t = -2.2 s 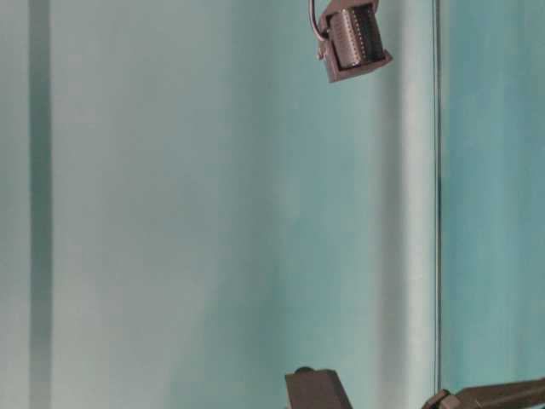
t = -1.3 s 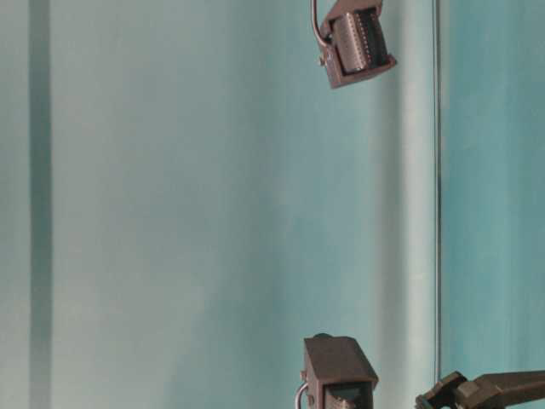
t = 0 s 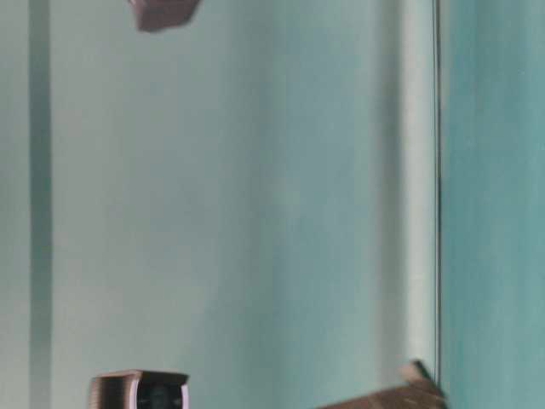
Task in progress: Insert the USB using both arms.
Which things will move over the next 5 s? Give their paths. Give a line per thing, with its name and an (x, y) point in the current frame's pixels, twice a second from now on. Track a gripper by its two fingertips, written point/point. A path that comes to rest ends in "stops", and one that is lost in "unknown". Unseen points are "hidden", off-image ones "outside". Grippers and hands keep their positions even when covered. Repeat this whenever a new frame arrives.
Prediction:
black USB plug with cable: hidden hidden hidden (323, 1) (334, 8) (331, 28) (326, 55) (329, 79) (341, 102) (343, 110) (345, 117)
black USB socket with cable: hidden hidden hidden (282, 319) (299, 270) (318, 231) (330, 197) (351, 180) (354, 177) (358, 174) (361, 170)
left gripper: (439, 397)/(430, 388) outside outside (263, 318)/(303, 317) (282, 270)/(323, 270) (299, 231)/(342, 230) (312, 195)/(353, 196) (332, 176)/(373, 179) (336, 173)/(377, 177) (340, 170)/(381, 174) (344, 167)/(384, 171)
right gripper: outside outside outside outside (323, 12)/(348, 3) (319, 32)/(345, 23) (313, 62)/(340, 52) (316, 86)/(343, 75) (329, 110)/(357, 100) (331, 120)/(359, 109) (333, 129)/(362, 118)

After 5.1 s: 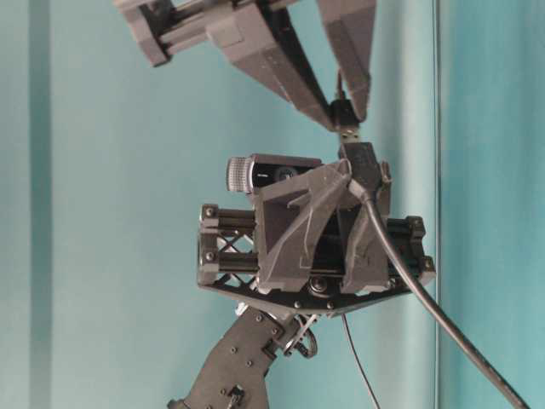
black USB plug with cable: (345, 118) (358, 118) (353, 118) (344, 114) (340, 106) hidden hidden hidden hidden hidden hidden
black USB socket with cable: (362, 170) (373, 162) (366, 157) (355, 154) (349, 150) hidden hidden hidden hidden hidden hidden
left gripper: (345, 167)/(385, 170) (356, 158)/(396, 164) (349, 150)/(388, 155) (336, 145)/(376, 150) (329, 140)/(369, 145) outside outside outside outside (475, 204)/(468, 199) (355, 250)/(347, 245)
right gripper: (334, 130)/(362, 119) (347, 131)/(376, 121) (342, 137)/(373, 126) (333, 137)/(364, 128) (318, 129)/(387, 113) outside outside outside outside outside (270, 12)/(281, 4)

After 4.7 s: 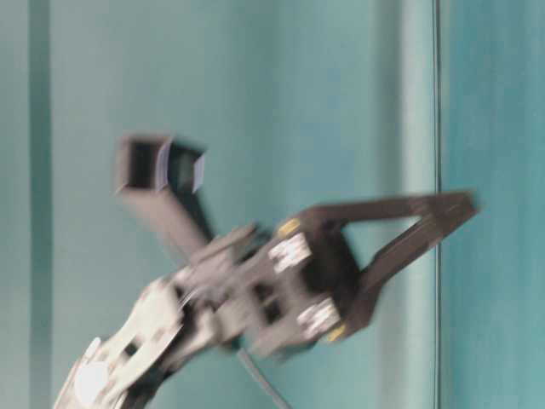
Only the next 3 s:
left gripper: (475, 204)/(468, 199) (281, 277)/(274, 274) (183, 405)/(176, 405) outside outside outside outside
right gripper: outside (270, 12)/(281, 4) (245, 10)/(257, 6) outside outside outside outside

